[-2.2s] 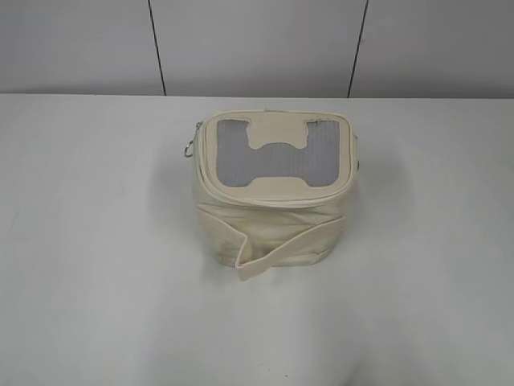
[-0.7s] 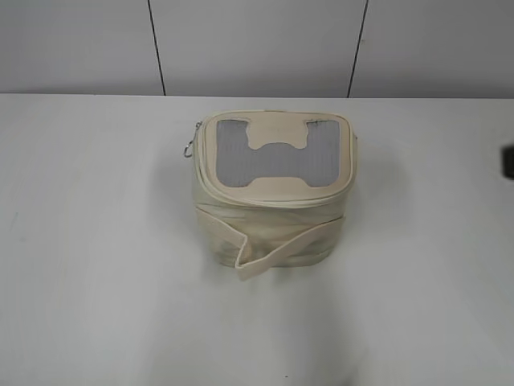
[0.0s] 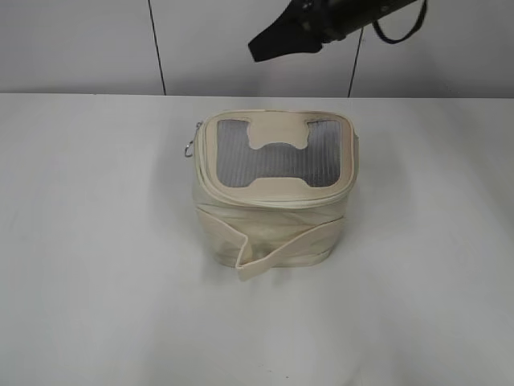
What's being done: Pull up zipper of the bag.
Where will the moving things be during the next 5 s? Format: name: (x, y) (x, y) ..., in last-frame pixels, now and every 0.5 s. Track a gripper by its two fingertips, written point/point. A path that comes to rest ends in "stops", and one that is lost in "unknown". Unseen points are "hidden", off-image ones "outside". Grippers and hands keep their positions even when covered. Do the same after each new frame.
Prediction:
metal ring zipper pull: (192, 142) (190, 141) (186, 140) (187, 141) (187, 140) (188, 138) (201, 162) (218, 193) (235, 224) (272, 224) (265, 224)
robot's left gripper: outside outside outside/(23, 115) (118, 113)/(133, 131) (166, 133)/(178, 156) (183, 126)/(195, 147) (177, 149)/(177, 149) (156, 173)/(156, 173) (236, 241)/(236, 241) (264, 249)/(272, 266) (188, 88)/(202, 99)
robot's right gripper: (247, 50)/(257, 43) (223, 112)/(233, 108) (226, 115)/(227, 115) (225, 115)/(226, 114) (225, 115)/(226, 114) (225, 115)/(226, 114) (225, 115)/(226, 114) (223, 115)/(225, 115) (222, 115)/(223, 115) (229, 109)/(235, 110) (344, 79)/(353, 84)

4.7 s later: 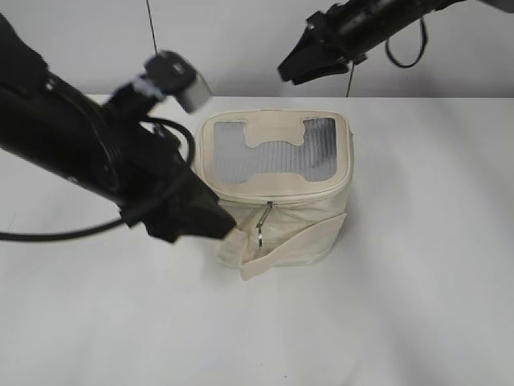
metal ring zipper pull: (263, 224) (268, 223) (271, 223) (273, 223) (274, 223) (274, 222) (274, 222) (274, 220) (274, 219) (274, 218) (269, 212)
metal ring zipper pull: hidden hidden hidden hidden hidden hidden hidden hidden hidden (354, 197) (309, 212)
robot's left gripper: (216, 208)/(232, 230) (244, 56)/(256, 65) (295, 80)/(305, 92) (303, 113)/(309, 120) (305, 118)/(306, 119) (305, 118)/(306, 119) (305, 117)/(306, 119) (303, 117)/(305, 118) (303, 116)/(304, 118) (304, 117)/(305, 118) (314, 117)/(315, 117)
robot's right gripper: (274, 74)/(284, 78) (374, 101)/(383, 105) (365, 173)/(383, 166) (362, 165)/(380, 158) (346, 172)/(363, 162) (346, 168)/(364, 159) (335, 169)/(352, 158) (330, 161)/(330, 160) (350, 180)/(350, 180) (368, 217)/(368, 217) (283, 241)/(284, 240)

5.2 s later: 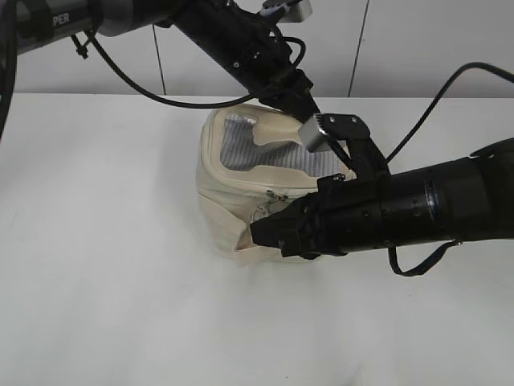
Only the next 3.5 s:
robot's left gripper: (315, 117)/(317, 117) (306, 93)/(320, 96) (233, 27)/(249, 29) outside outside stops
robot's right gripper: (251, 237)/(252, 237) (277, 283)/(306, 268) (472, 319)/(509, 292) outside stops

